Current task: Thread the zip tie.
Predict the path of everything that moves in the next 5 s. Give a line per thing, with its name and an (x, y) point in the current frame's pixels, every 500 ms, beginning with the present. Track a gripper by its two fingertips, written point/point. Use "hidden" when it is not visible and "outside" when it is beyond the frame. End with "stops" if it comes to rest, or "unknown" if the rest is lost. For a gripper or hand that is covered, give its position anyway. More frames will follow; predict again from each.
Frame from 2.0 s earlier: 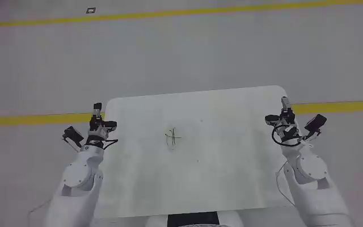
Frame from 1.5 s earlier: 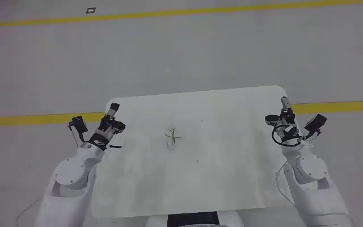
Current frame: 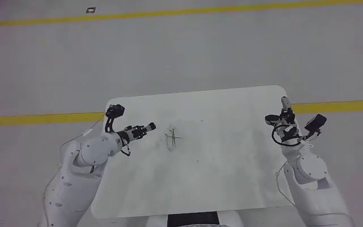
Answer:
robot's left gripper: (131, 132)/(155, 125) (137, 129)/(164, 128) (147, 130)/(176, 133) (143, 120)/(173, 132) (149, 119)/(177, 134) (146, 123)/(175, 134) (147, 130)/(176, 135) (147, 130)/(176, 135) (156, 128)/(185, 134) stops

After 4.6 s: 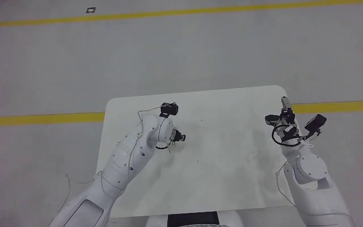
robot's left gripper: (156, 131)/(185, 138) (155, 130)/(184, 137) (164, 133)/(177, 135) (170, 137)/(173, 138) (169, 136)/(176, 137) (166, 137)/(173, 138) (168, 136)/(173, 137) (168, 136)/(173, 137) (168, 138)/(172, 138) (169, 139)/(172, 139) (171, 136)/(171, 136)

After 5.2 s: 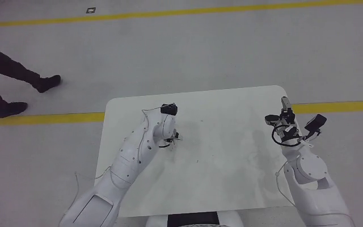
black zip tie: (173, 137) (171, 137) (168, 136) (167, 140) (165, 143) (163, 147) (160, 148) (162, 158) (165, 161) stops
robot's left gripper: (171, 135)/(171, 135) (168, 133)/(168, 133) (168, 135)/(168, 135) (164, 140)/(164, 140) (164, 146)/(164, 146) (163, 148)/(163, 148) (159, 149)/(159, 149) (163, 158)/(163, 158) (165, 160)/(165, 160) (168, 162)/(168, 162) (169, 162)/(169, 162)
robot's right gripper: (285, 96)/(269, 116) (285, 96)/(269, 116) (285, 96)/(269, 116) (285, 96)/(269, 116) (285, 96)/(269, 116) (282, 95)/(266, 115) (233, 99)/(231, 116) (208, 108)/(211, 125) (184, 121)/(194, 135) (172, 129)/(177, 150) (170, 137)/(174, 160)

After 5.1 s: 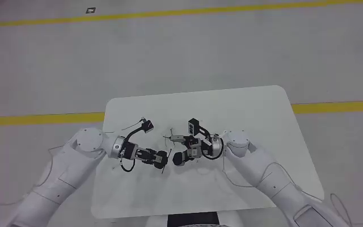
black zip tie: (166, 161) (166, 162) (166, 162) (166, 162) (166, 162) (167, 161) (170, 156) (173, 151) (179, 146) (183, 142) (183, 138)
robot's left gripper: (167, 161)/(168, 161) (167, 162)/(167, 162) (167, 162)/(167, 162) (167, 162)/(167, 162) (167, 162)/(167, 162) (167, 162)/(167, 162) (165, 161)/(168, 162) (158, 155)/(163, 154) (159, 149)/(168, 152) (162, 146)/(171, 148) (167, 142)/(173, 139)
robot's right gripper: (171, 136)/(174, 161) (173, 135)/(174, 159) (170, 142)/(170, 153) (168, 147)/(169, 151) (168, 148)/(169, 152) (168, 150)/(168, 151) (171, 146)/(171, 146) (176, 140)/(176, 140) (183, 134)/(183, 135) (186, 133)/(186, 134) (189, 126)/(189, 126)

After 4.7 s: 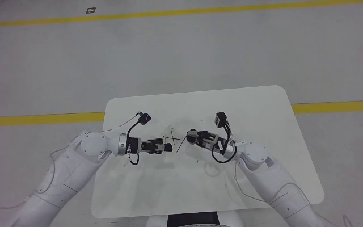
black zip tie: (183, 142) (183, 135) (181, 132) (178, 135) (175, 137) (176, 138) (176, 139) (175, 140) (172, 142) (166, 145) (160, 150)
robot's left gripper: (162, 146)/(171, 148) (168, 142)/(173, 136) (170, 146)/(174, 138) (172, 146)/(175, 137) (173, 145)/(175, 136) (174, 143)/(174, 133) (177, 140)/(177, 137) (177, 140)/(177, 139) (175, 143)/(175, 142) (174, 144)/(174, 144) (159, 153)/(159, 153)
robot's right gripper: (187, 133)/(187, 133) (187, 125)/(187, 126) (187, 125)/(187, 125) (183, 127)/(183, 128) (180, 132)/(179, 132) (179, 132)/(179, 132) (180, 133)/(180, 133) (180, 135)/(180, 135) (181, 134)/(180, 142) (183, 136)/(181, 147) (180, 142)/(179, 154)

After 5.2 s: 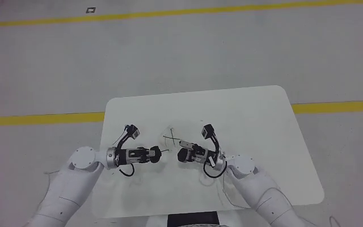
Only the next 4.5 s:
robot's left gripper: (161, 153)/(161, 153) (163, 158)/(163, 158) (163, 158)/(163, 158) (163, 158)/(163, 158) (163, 158)/(163, 158) (163, 158)/(163, 158) (165, 160)/(165, 156) (162, 161)/(160, 152) (164, 159)/(163, 153) (165, 157)/(164, 152)
robot's right gripper: (181, 142)/(179, 155) (177, 143)/(171, 158) (170, 153)/(169, 154) (170, 153)/(169, 156) (169, 155)/(169, 157) (169, 154)/(168, 155) (169, 154)/(169, 155) (170, 149)/(170, 149) (167, 150)/(167, 151) (167, 150)/(166, 150)

